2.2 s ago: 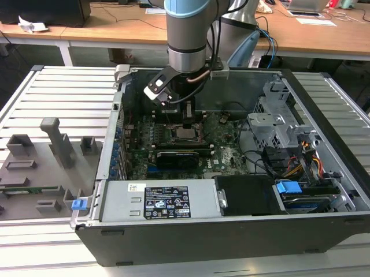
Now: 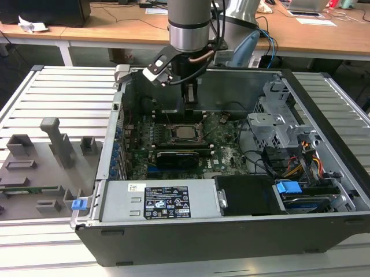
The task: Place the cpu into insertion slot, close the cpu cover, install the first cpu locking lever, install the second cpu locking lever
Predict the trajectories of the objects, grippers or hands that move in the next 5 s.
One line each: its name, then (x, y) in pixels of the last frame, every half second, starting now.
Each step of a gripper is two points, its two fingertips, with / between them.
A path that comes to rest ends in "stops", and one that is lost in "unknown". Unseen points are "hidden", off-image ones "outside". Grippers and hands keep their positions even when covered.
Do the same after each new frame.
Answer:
gripper: (189, 116)/(189, 116) (189, 118)/(189, 118) (191, 118)/(191, 118) (192, 116)/(192, 116) (193, 115)/(193, 115) (197, 115)/(196, 115) (202, 115)/(202, 115) (207, 116)/(207, 116) (208, 116)/(207, 116) (213, 116)/(213, 116) (217, 116)/(217, 116)

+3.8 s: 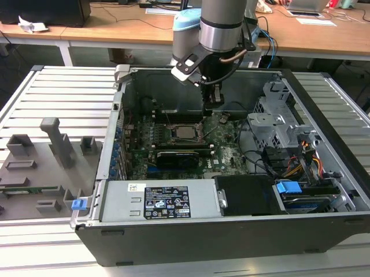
gripper: (207, 116)/(207, 116) (211, 116)/(210, 116) (215, 116)/(215, 116) (219, 116)/(219, 116) (222, 117)/(222, 116) (224, 118)/(224, 118) (224, 120)/(224, 120) (222, 120)/(222, 120) (219, 121)/(219, 120) (217, 121)/(217, 120) (213, 121)/(213, 120)

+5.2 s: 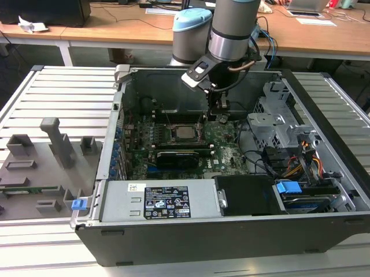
metal CPU socket cover: (201, 124) (197, 126) (194, 128) (190, 130) (187, 132) stops
gripper: (211, 121)/(211, 121) (206, 121)/(206, 121) (202, 122)/(202, 122) (199, 123)/(199, 123) (194, 123)/(194, 123) (191, 123)/(191, 123) (189, 123)/(189, 123) stops

